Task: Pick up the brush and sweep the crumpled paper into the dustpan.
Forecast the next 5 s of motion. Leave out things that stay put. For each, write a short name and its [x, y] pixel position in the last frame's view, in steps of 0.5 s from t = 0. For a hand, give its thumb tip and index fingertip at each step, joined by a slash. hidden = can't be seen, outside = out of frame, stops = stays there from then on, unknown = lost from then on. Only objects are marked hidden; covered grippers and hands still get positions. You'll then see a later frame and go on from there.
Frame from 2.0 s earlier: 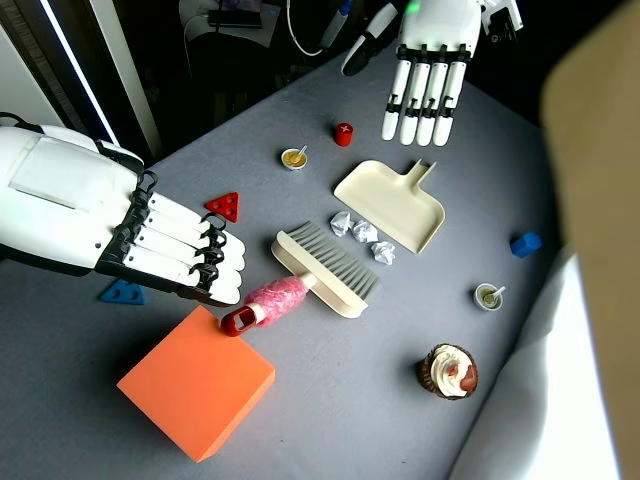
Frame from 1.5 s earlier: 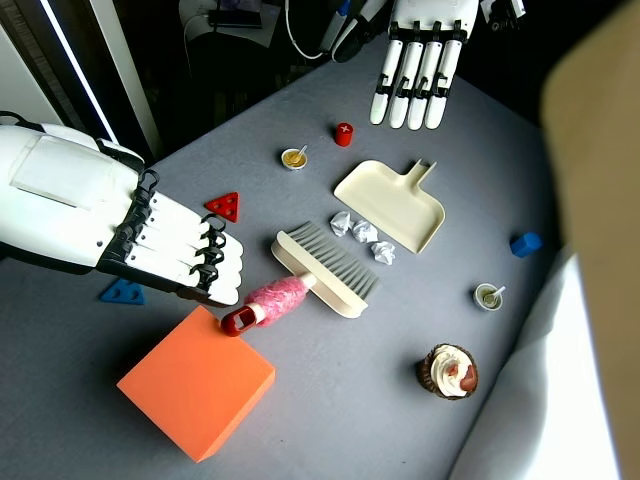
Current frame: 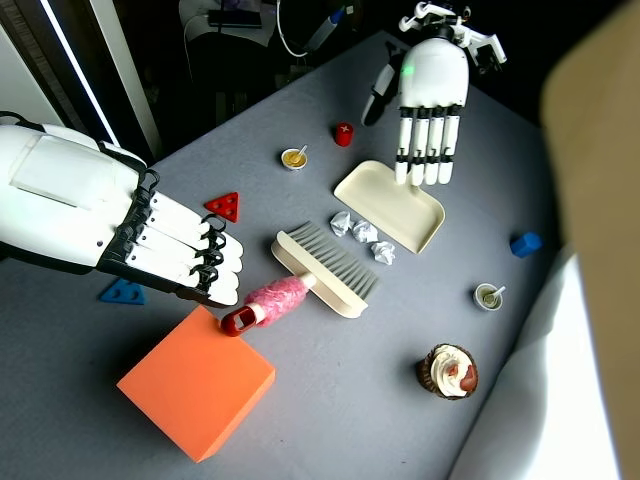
cream dustpan: [392, 203] [392, 203] [392, 203] [392, 203] [392, 203] [394, 202] [408, 204] stops
right robot hand: [367, 122]/[401, 181] [411, 129]/[436, 184] [405, 138]/[436, 194] [407, 141]/[442, 196] [410, 143]/[449, 199] [403, 149]/[443, 203] [409, 148]/[452, 199] [417, 145]/[462, 195] [425, 142]/[472, 192] [428, 140]/[475, 190] [414, 145]/[456, 197]

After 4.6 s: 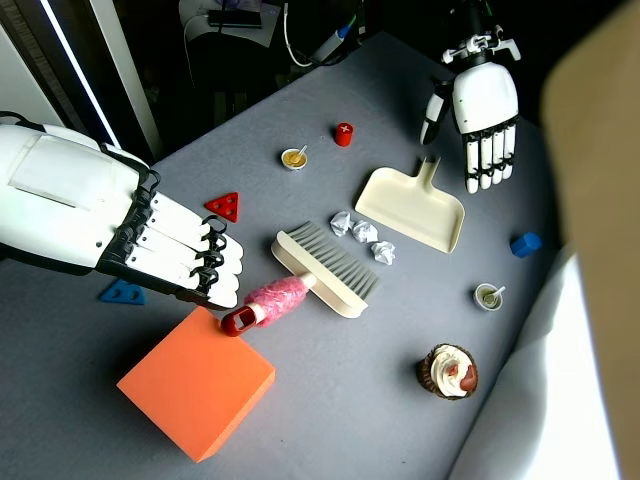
right robot hand: [425, 142]/[471, 191] [411, 146]/[452, 198] [404, 147]/[448, 199] [405, 148]/[445, 200] [406, 150]/[446, 201] [408, 153]/[449, 203] [410, 156]/[451, 205] [409, 158]/[451, 206] stops

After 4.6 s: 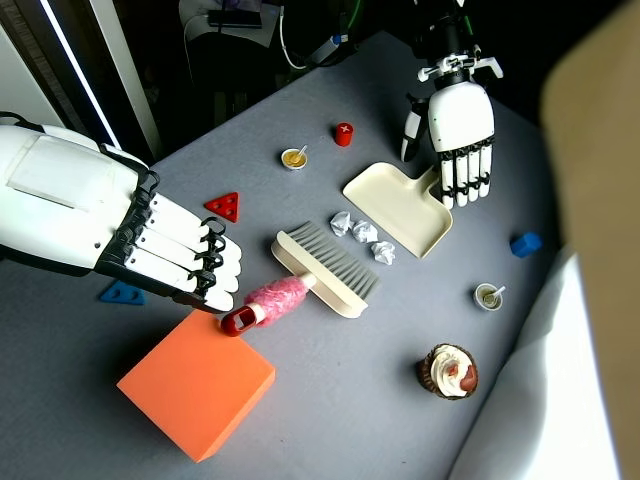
cream dustpan: [400, 206] [400, 206] [400, 206] [392, 192] [384, 179] [382, 176] [382, 176] [382, 176] [385, 175] [388, 177] [399, 175]
right robot hand: [406, 160]/[447, 207] [406, 160]/[445, 207] [405, 160]/[444, 206] [413, 158]/[439, 194] [420, 156]/[434, 181] [422, 156]/[433, 179] [422, 156]/[433, 179] [423, 156]/[434, 179] [424, 154]/[435, 177] [429, 154]/[441, 177] [439, 150]/[452, 173]

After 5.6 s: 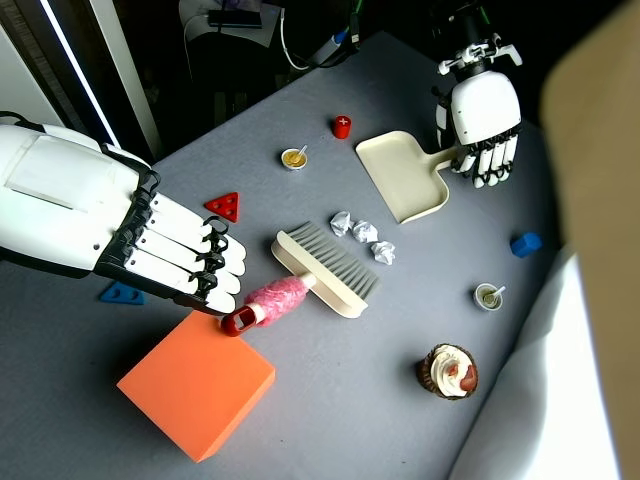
cream dustpan: [405, 175] [406, 179] [411, 179] [418, 178] [426, 178] [429, 180] [432, 182] [436, 180] [440, 180] [434, 183] [429, 185]
left robot hand: [145, 180]/[242, 252] [145, 180]/[242, 252] [156, 191]/[258, 247] [174, 211]/[286, 239] [199, 226]/[315, 230] [217, 247]/[339, 236] [234, 264]/[357, 245] [242, 272]/[360, 255] [240, 277]/[352, 263] [243, 286]/[351, 282] [244, 301]/[357, 298]
right robot hand: [444, 149]/[457, 170] [445, 150]/[459, 171] [448, 148]/[463, 169] [453, 143]/[468, 164] [459, 141]/[474, 161] [464, 142]/[480, 162] [468, 143]/[484, 163] [471, 140]/[487, 160] [475, 138]/[492, 158] [469, 141]/[486, 160] [464, 143]/[481, 162]

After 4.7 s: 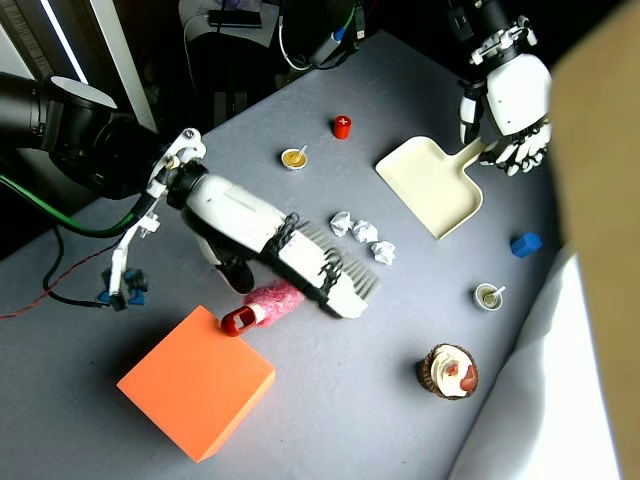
cream dustpan: [432, 184] [427, 186] [420, 190] [415, 191] [413, 191] [411, 192] [408, 192] [406, 193] stops
orange box: [197, 384] [197, 384] [197, 384] [195, 384] [190, 384] [184, 384] [181, 387] stops
left robot hand: [245, 288]/[352, 288] [243, 307]/[359, 302] [247, 313]/[362, 304] [242, 320]/[344, 319] [244, 331]/[316, 330] [247, 341]/[290, 339] [245, 336]/[287, 333] [243, 332]/[284, 326] [242, 328]/[276, 324] [244, 326]/[274, 323] [262, 312]/[289, 311]
right robot hand: [467, 142]/[484, 161] [463, 144]/[480, 163] [458, 147]/[475, 167] [454, 148]/[471, 168] [453, 148]/[469, 169] [451, 149]/[467, 169] [449, 150]/[465, 170] [446, 151]/[463, 171] stops

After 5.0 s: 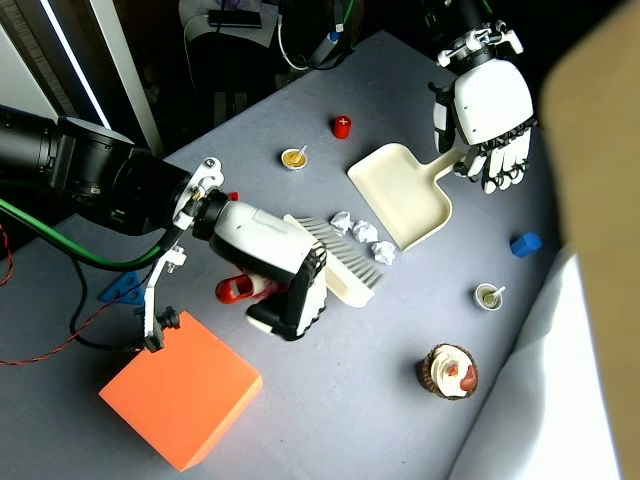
brush with pink and red handle: [313, 267] [319, 266] [316, 263] [314, 259] [310, 257] [310, 251] [332, 248] [339, 246] [341, 244] [343, 242] [329, 245]
left robot hand: [264, 310]/[291, 309] [284, 307]/[306, 299] [290, 304]/[308, 291] [296, 301]/[311, 284] [298, 296]/[309, 277] [297, 285]/[310, 266] [318, 281]/[331, 262] [325, 281]/[338, 261] [327, 281]/[340, 260] [329, 281]/[343, 258] [316, 282]/[328, 261]

